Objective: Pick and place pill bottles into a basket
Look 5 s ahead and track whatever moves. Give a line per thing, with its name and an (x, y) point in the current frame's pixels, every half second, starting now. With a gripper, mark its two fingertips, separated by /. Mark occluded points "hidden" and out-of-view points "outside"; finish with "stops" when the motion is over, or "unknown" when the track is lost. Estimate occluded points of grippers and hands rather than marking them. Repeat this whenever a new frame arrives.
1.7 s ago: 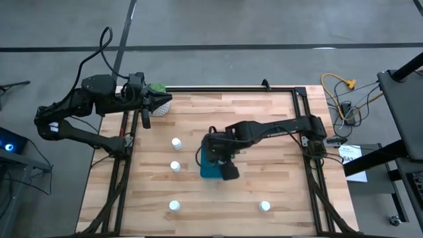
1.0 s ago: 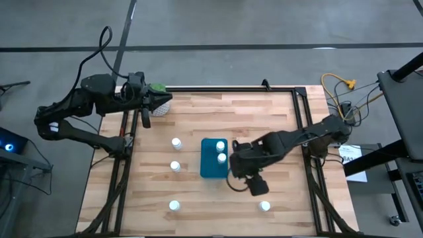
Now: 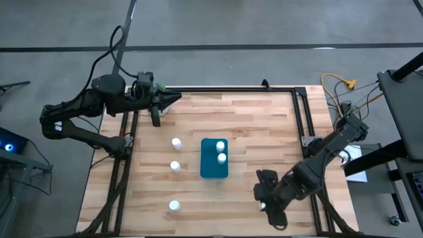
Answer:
white pill bottle: (264, 206) hidden hidden hidden hidden hidden (264, 206) hidden hidden hidden (225, 163)
robot's right gripper: (261, 210)/(259, 198) (259, 214)/(258, 203) (265, 213)/(264, 201) (266, 212)/(264, 201) (265, 212)/(264, 201) (264, 212)/(263, 201) (264, 211)/(263, 204) (258, 204)/(258, 197) (250, 188)/(249, 182) (241, 174)/(241, 168) (226, 164)/(225, 157)

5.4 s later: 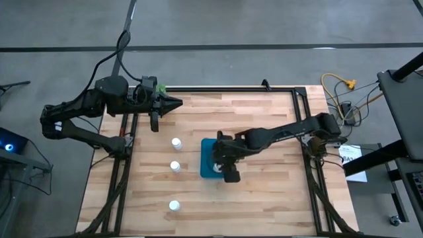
robot's left gripper: (182, 102)/(182, 102) (183, 103)/(183, 103) (183, 103)/(183, 104) (183, 103)/(183, 104) (183, 103)/(183, 104) (183, 103)/(183, 104) (183, 107)/(183, 107) (162, 113)/(162, 114) (149, 111)/(149, 112) (138, 108)/(138, 109) (136, 114)/(133, 117)
robot's right gripper: (219, 168)/(218, 162) (220, 168)/(219, 161) (221, 168)/(220, 162) (222, 169)/(221, 163) (222, 170)/(221, 163) (222, 171)/(220, 162) (216, 170)/(214, 161) (205, 162)/(206, 152) (197, 135)/(200, 126) (207, 102)/(212, 93) (214, 86)/(218, 78)

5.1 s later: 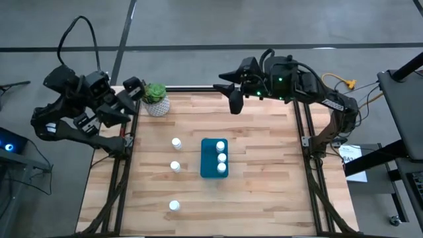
robot's left gripper: (138, 114)/(132, 119) (144, 119)/(124, 132) (149, 153)/(130, 164) (153, 185)/(140, 198) (156, 189)/(148, 204) (169, 195)/(162, 210) (175, 199)/(169, 214) (176, 199)/(171, 214) (178, 200)/(173, 214) (178, 200)/(174, 214) (177, 203)/(175, 210)
robot's right gripper: (215, 85)/(219, 77) (219, 81)/(223, 73) (220, 87)/(225, 78) (220, 90)/(224, 81) (218, 94)/(223, 86) (218, 94)/(223, 86) (217, 99)/(221, 89) stops

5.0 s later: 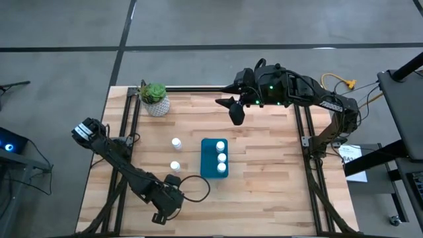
white pill bottle: hidden hidden (177, 180) (185, 167) (195, 159) (202, 157) (207, 155) (210, 161) (210, 166) stops
robot's left gripper: (177, 203)/(175, 210) (172, 196)/(170, 203) (176, 179)/(175, 186) (185, 159)/(183, 166) (195, 158)/(193, 165) (203, 156)/(201, 162) (209, 151)/(207, 157) (212, 158)/(210, 164) (211, 163)/(210, 169) stops
robot's right gripper: (217, 101)/(220, 91) (216, 100)/(220, 91) (215, 94)/(219, 85) (227, 79)/(231, 71) (232, 77)/(235, 69) (231, 79)/(235, 71) (231, 80)/(235, 72) (231, 82)/(235, 74) (231, 85)/(234, 77) stops

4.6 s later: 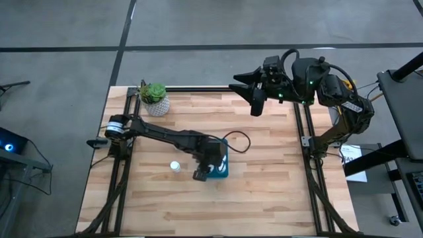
robot's left gripper: (211, 164)/(210, 170) (211, 165)/(210, 172) (211, 165)/(209, 173) (210, 161)/(208, 169) (201, 150)/(200, 159) (184, 142)/(183, 152) (172, 145)/(170, 154) (174, 157)/(172, 166) (174, 160)/(172, 169) (175, 161)/(174, 169) (176, 164)/(175, 172)
robot's right gripper: (230, 86)/(234, 78) (230, 86)/(234, 78) (230, 86)/(234, 78) (230, 86)/(234, 78) (230, 82)/(234, 73) (230, 74)/(235, 65) (228, 76)/(233, 67) (227, 78)/(233, 69) stops

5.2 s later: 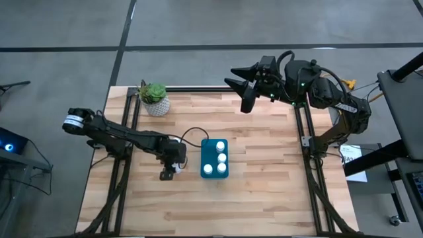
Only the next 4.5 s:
white pill bottle: (176, 167) (179, 167) (185, 160) (190, 155) (199, 155) (206, 156) (207, 155) (207, 157) stops
robot's left gripper: (177, 164)/(176, 172) (180, 165)/(179, 171) (185, 158)/(185, 165) (191, 149)/(190, 156) (198, 150)/(197, 157) (207, 151)/(205, 158) (207, 151)/(206, 158) (207, 153)/(206, 160) stops
robot's right gripper: (226, 79)/(231, 71) (226, 79)/(231, 71) (227, 78)/(232, 69) (227, 79)/(232, 70) (227, 81)/(232, 72) (233, 78)/(238, 69) (237, 77)/(241, 68) (237, 77)/(241, 69) (236, 79)/(240, 70) (234, 80)/(239, 72)

